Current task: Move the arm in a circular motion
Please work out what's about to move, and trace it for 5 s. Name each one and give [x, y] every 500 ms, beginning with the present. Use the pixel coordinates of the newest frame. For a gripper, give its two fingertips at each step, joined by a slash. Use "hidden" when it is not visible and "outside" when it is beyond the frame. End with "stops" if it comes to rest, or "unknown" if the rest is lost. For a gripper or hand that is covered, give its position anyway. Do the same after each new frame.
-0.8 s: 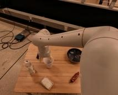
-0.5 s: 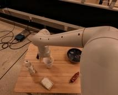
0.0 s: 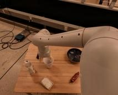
robot's right gripper: [41, 63]/[52, 61] [41, 63]/[52, 61] [41, 63]/[52, 61] [41, 63]/[52, 61] [38, 69]/[50, 68] [48, 74]/[60, 75] [67, 68]/[79, 72] [69, 55]/[80, 58] [57, 47]/[67, 48] [42, 49]/[53, 48] [36, 60]/[48, 56]

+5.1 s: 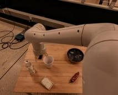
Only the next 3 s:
robot's right gripper: [36, 61]/[48, 58] [47, 68]/[59, 66] [62, 64]/[74, 65] [64, 55]/[75, 56] [55, 48]/[65, 47] [41, 54]/[52, 50] [39, 63]/[51, 59]

